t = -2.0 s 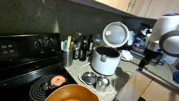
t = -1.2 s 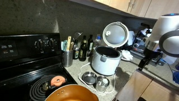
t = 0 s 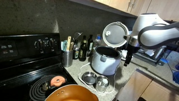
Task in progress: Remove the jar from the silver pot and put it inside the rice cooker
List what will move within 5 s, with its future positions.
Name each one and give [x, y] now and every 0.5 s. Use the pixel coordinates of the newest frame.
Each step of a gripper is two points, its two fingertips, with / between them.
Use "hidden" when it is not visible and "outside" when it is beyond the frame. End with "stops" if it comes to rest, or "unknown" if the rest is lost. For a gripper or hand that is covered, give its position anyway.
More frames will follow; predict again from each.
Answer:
gripper: [127, 59]/[125, 65] [120, 63]/[121, 70] [115, 68]/[118, 77] [115, 69]/[118, 78] [114, 70]/[115, 79] [110, 72]/[111, 81] [110, 76]/[109, 85] [108, 76]/[106, 85] [106, 77]/[103, 86] [103, 78]/[101, 85] [102, 79]/[101, 81]

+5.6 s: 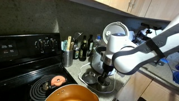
small clear jar with white lid: [104, 85] [104, 85] [104, 85] [104, 85] [104, 85] [104, 85] [104, 83] [101, 77] [101, 68] [101, 57] [107, 49]
gripper: [105, 78]/[102, 82] [108, 75]/[104, 83] [109, 76]/[105, 84] [110, 75]/[105, 83] [110, 77]/[107, 82] [109, 78]/[107, 82] [108, 77]/[106, 80] [105, 70]/[103, 73] [105, 61]/[102, 64] [106, 51]/[102, 54] [112, 43]/[108, 45]

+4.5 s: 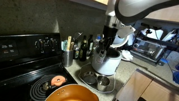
small clear jar with white lid: [101, 57] [107, 49] [111, 45] [109, 50] [108, 53] [108, 56] [107, 58] stops
gripper: [106, 51]/[102, 53] [113, 43]/[109, 45] [116, 41]/[112, 42] [114, 46]/[110, 47] [111, 53]/[107, 54] [111, 57]/[107, 58] [112, 56]/[106, 58] [112, 55]/[104, 56] [109, 49]/[101, 52] [109, 47]/[99, 50] [111, 49]/[102, 54]

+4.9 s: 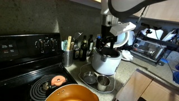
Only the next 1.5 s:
gripper: [111, 49]/[101, 53] [111, 54]/[102, 60] [115, 68]/[106, 78] [116, 69]/[107, 79]

